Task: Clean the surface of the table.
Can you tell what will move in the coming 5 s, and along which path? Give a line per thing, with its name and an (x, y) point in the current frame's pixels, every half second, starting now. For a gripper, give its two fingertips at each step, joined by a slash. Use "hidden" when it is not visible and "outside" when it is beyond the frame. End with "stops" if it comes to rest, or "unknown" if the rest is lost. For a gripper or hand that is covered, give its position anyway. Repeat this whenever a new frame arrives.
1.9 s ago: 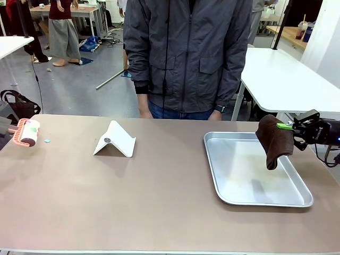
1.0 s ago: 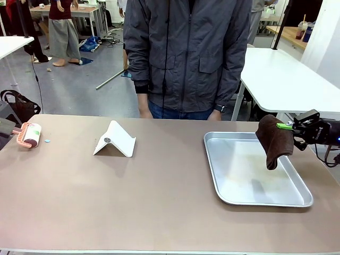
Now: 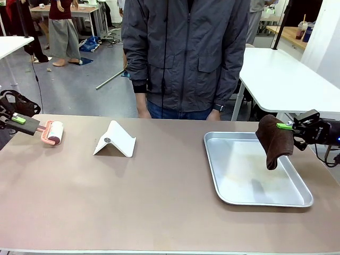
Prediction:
pink lint roller with black handle: (40, 129) (38, 123) (23, 124) (1, 140) (2, 140) (3, 140) (3, 140) (11, 132) (35, 115) (77, 105) (116, 115)
rolled brown towel: (275, 140) (275, 140) (275, 140) (275, 140) (275, 140) (275, 140) (275, 140) (263, 131) (233, 119) (192, 124) (174, 144)
small blue paper scrap: hidden (57, 128) (37, 132) hidden (2, 147) (2, 147) (2, 147) (16, 139) (51, 124) (101, 118) (138, 127)
robot's left gripper: (24, 124)/(22, 128) (28, 120)/(26, 124) outside outside outside outside outside outside (9, 104)/(10, 109) (65, 96)/(63, 101) (109, 106)/(106, 109)
robot's right gripper: (277, 130)/(277, 127) (277, 130)/(277, 127) (277, 130)/(277, 127) (277, 130)/(277, 127) (277, 130)/(277, 127) (277, 130)/(277, 127) (277, 130)/(277, 127) (274, 126)/(275, 124) (235, 108)/(235, 105) (184, 113)/(184, 110) (171, 135)/(171, 133)

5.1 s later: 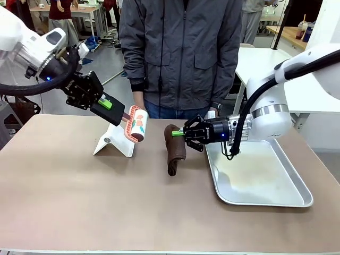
pink lint roller with black handle: (121, 117) (116, 112) (120, 125) (122, 128) (123, 130) (122, 132) (121, 133) stops
rolled brown towel: (175, 148) (173, 145) (175, 147) (178, 152) (178, 153) (179, 155) (180, 155) (180, 156) (180, 159) (182, 158) (184, 156)
small blue paper scrap: (142, 129) (140, 125) (139, 138) (140, 140) (139, 141) (137, 143) (135, 144) stops
robot's left gripper: (111, 108)/(107, 111) (108, 104)/(104, 107) (112, 117)/(108, 119) (116, 118)/(112, 120) (118, 120)/(113, 123) (117, 122)/(112, 124) (116, 123)/(111, 125) (118, 121)/(104, 127) (118, 119)/(100, 127) (111, 115)/(91, 125) (93, 114)/(73, 125)
robot's right gripper: (172, 137)/(172, 135) (171, 134)/(171, 132) (173, 138)/(172, 136) (176, 142)/(176, 140) (176, 143)/(176, 140) (177, 145)/(177, 142) (178, 144)/(178, 142) (181, 153)/(179, 133) (182, 155)/(179, 131) (185, 150)/(173, 130) (188, 146)/(172, 128)

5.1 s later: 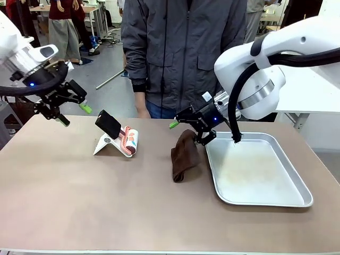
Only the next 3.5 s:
rolled brown towel: (185, 156) (184, 152) (177, 158) (174, 161) stops
robot's left gripper: (90, 114)/(70, 125) (86, 119)/(67, 131) (86, 121)/(68, 133) (78, 126)/(62, 138) (48, 127)/(45, 147) (38, 107)/(41, 133) (31, 107)/(34, 134) (30, 107)/(34, 134)
robot's right gripper: (187, 144)/(171, 127) (185, 142)/(169, 124) (190, 149)/(172, 133) (191, 149)/(173, 130) (215, 157)/(205, 130) (254, 147)/(255, 117) (275, 146)/(285, 119) (273, 147)/(283, 120)

